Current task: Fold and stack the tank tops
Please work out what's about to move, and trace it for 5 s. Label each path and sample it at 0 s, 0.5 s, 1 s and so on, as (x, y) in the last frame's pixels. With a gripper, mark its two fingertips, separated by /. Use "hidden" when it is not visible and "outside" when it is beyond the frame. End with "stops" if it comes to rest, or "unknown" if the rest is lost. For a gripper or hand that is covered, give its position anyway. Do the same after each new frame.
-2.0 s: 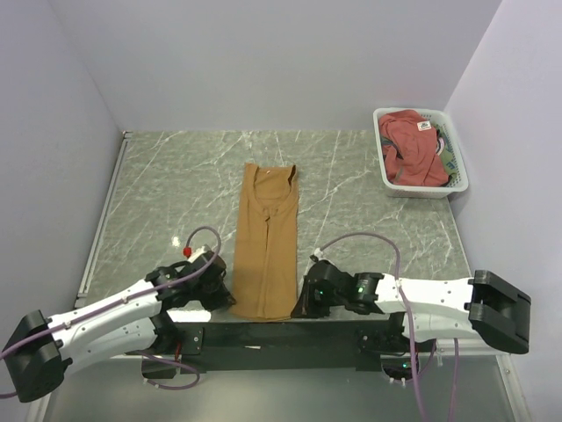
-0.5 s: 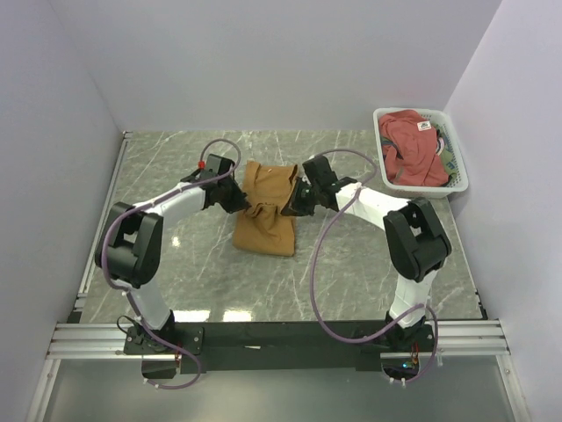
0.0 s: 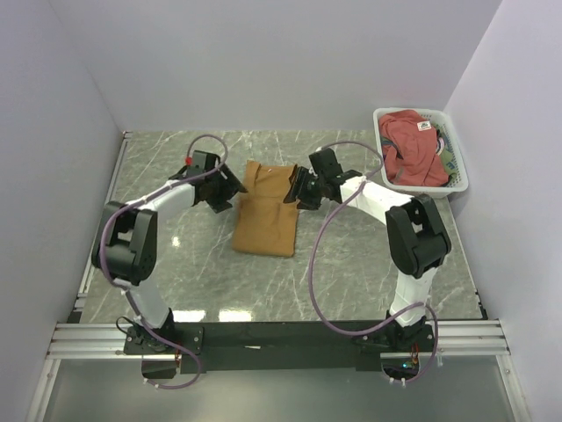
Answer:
brown tank top: (267, 210) (267, 210) (268, 217) (273, 239) stops
robot's left gripper: (232, 205)/(247, 191) (249, 222)/(250, 221) (254, 254)/(255, 254) (248, 260)/(255, 255) (292, 197)/(292, 197) (297, 206)/(297, 206) (301, 205)/(301, 205) (302, 205)/(302, 205) (300, 204)/(300, 204) (299, 198)/(299, 198) (290, 194)/(290, 194)
robot's right gripper: (285, 202)/(296, 207) (275, 215)/(282, 216) (281, 230)/(292, 231) (294, 232)/(310, 233) (311, 193)/(314, 194) (308, 195)/(310, 195) (307, 192)/(310, 194) (305, 186)/(305, 186) (312, 170)/(316, 173) (313, 187)/(317, 190) (305, 190)/(307, 192)

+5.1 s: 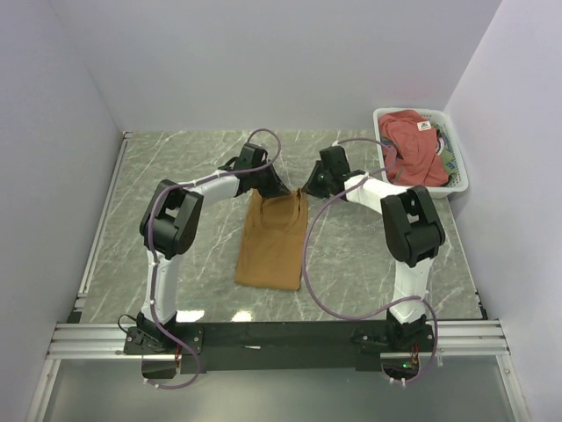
brown tank top: (273, 241) (273, 241) (273, 239) (275, 226) (275, 224) (275, 224) (275, 224) (275, 224) (275, 225) (277, 240) (278, 240)
robot's left gripper: (289, 193)/(289, 193) (282, 198)/(282, 198) (260, 192)/(260, 192) (260, 182)/(260, 182) (255, 167)/(261, 162) (234, 240)/(244, 233) (227, 263)/(238, 255) (234, 261)/(242, 255) (243, 261)/(243, 261) (245, 269)/(245, 269) (243, 263)/(243, 263)
robot's right gripper: (303, 190)/(306, 191) (299, 193)/(302, 195) (301, 191)/(305, 192) (300, 180)/(304, 182) (300, 168)/(318, 174) (304, 223)/(325, 232) (302, 259)/(317, 268) (299, 263)/(307, 269) (301, 266)/(301, 266) (303, 282)/(303, 282) (303, 272)/(303, 272)

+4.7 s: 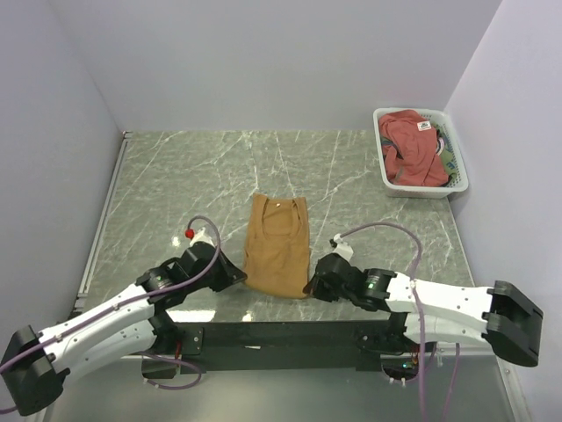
brown tank top: (278, 248) (278, 233) (278, 221) (277, 219) (276, 219) (276, 219) (276, 219) (276, 220) (272, 225) (263, 217) (230, 194)
robot's left gripper: (245, 275)/(245, 275) (248, 242)/(248, 242) (253, 189)/(253, 189) (236, 178)/(246, 169) (254, 220)/(257, 218) (251, 229)/(258, 223) (245, 248)/(258, 233) (257, 257)/(266, 241) (261, 250)/(267, 240) (239, 225)/(242, 222) (205, 184)/(207, 184)
robot's right gripper: (305, 289)/(305, 289) (311, 250)/(311, 250) (313, 205)/(313, 205) (310, 192)/(319, 196) (293, 230)/(296, 231) (291, 230)/(294, 231) (300, 239)/(303, 239) (297, 249)/(297, 249) (281, 259)/(281, 259) (277, 245)/(279, 245) (285, 232)/(288, 232)

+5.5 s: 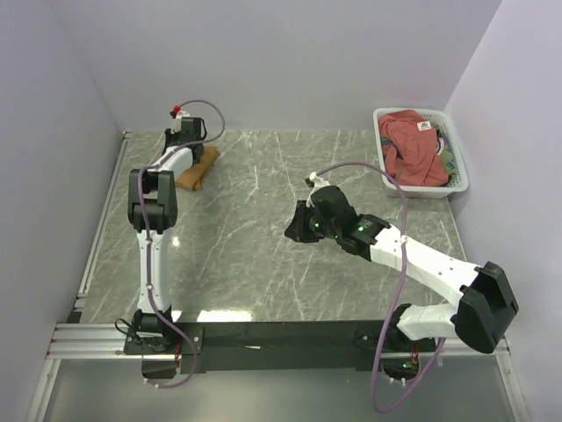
brown tank top: (194, 167) (159, 158) (140, 155) stops
red printed tank top: (413, 149) (413, 149) (413, 149) (413, 149) (413, 149) (413, 149) (413, 149) (412, 149) (387, 124) (326, 169) (303, 244)
robot's left gripper: (165, 155)/(166, 155) (129, 148)/(130, 148) (111, 150)/(134, 141) (136, 120)/(158, 100) (228, 190)/(255, 182) (229, 204)/(256, 204) (229, 209)/(257, 210) (225, 208)/(254, 207) (214, 194)/(242, 189) (207, 188)/(234, 181) (231, 228)/(254, 219)
robot's right gripper: (286, 233)/(288, 233) (282, 234)/(284, 234) (278, 232)/(286, 231) (300, 208)/(314, 211) (333, 161)/(355, 173) (409, 147)/(421, 160) (404, 152)/(414, 164) (416, 151)/(416, 151) (403, 87)/(403, 87) (354, 115)/(354, 115) (335, 220)/(350, 225)

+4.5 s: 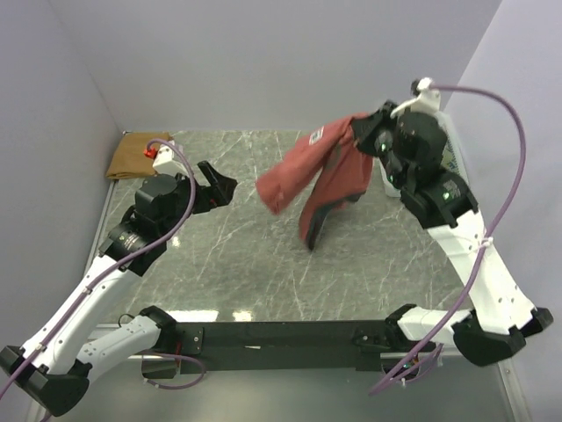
red printed tank top: (322, 172) (302, 249) (302, 250) (302, 250) (300, 247) (299, 246) (297, 245) (279, 222) (271, 197) (271, 175) (274, 121)
robot's left gripper: (207, 188)/(235, 181) (232, 232)/(255, 222) (241, 240)/(261, 230) (259, 224)/(265, 222) (257, 225)/(257, 225) (256, 218)/(256, 218) (252, 212)/(252, 212) (213, 146)/(213, 146) (172, 94)/(172, 94) (191, 80)/(191, 80) (163, 10)/(163, 10)
robot's right gripper: (354, 121)/(354, 121) (333, 223)/(347, 227) (297, 262)/(307, 263) (293, 292)/(303, 292) (250, 289)/(263, 288) (260, 288)/(273, 287) (272, 282)/(272, 282) (313, 240)/(313, 240) (393, 174)/(393, 174) (361, 105)/(361, 105) (350, 17)/(350, 17)

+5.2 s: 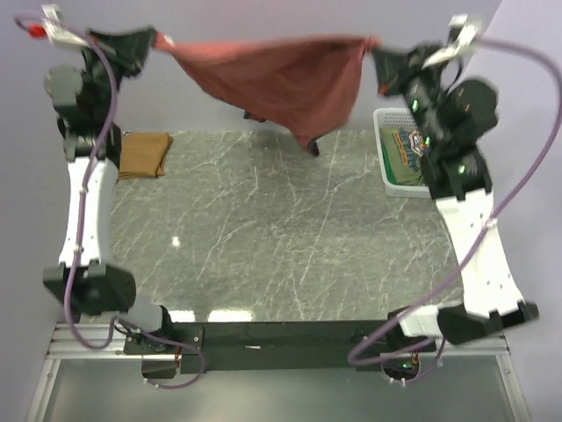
red printed tank top: (284, 83) (275, 164) (270, 208) (270, 208) (270, 209) (283, 213) (283, 215) (284, 215) (284, 215) (287, 215) (292, 215)
robot's left gripper: (153, 30)/(153, 30) (194, 215)/(195, 213) (188, 242)/(192, 234) (186, 253)/(192, 244) (193, 247)/(197, 240) (214, 252)/(216, 250) (202, 208)/(210, 201) (152, 134)/(161, 125) (155, 130)/(165, 122) (163, 140)/(172, 133) (187, 198)/(193, 189)
robot's right gripper: (370, 48)/(370, 48) (338, 241)/(348, 244) (346, 257)/(358, 264) (344, 275)/(352, 281) (343, 282)/(343, 282) (370, 257)/(371, 258) (325, 277)/(336, 280) (212, 276)/(221, 276) (197, 282)/(206, 281) (206, 286)/(207, 286) (263, 317)/(263, 317)

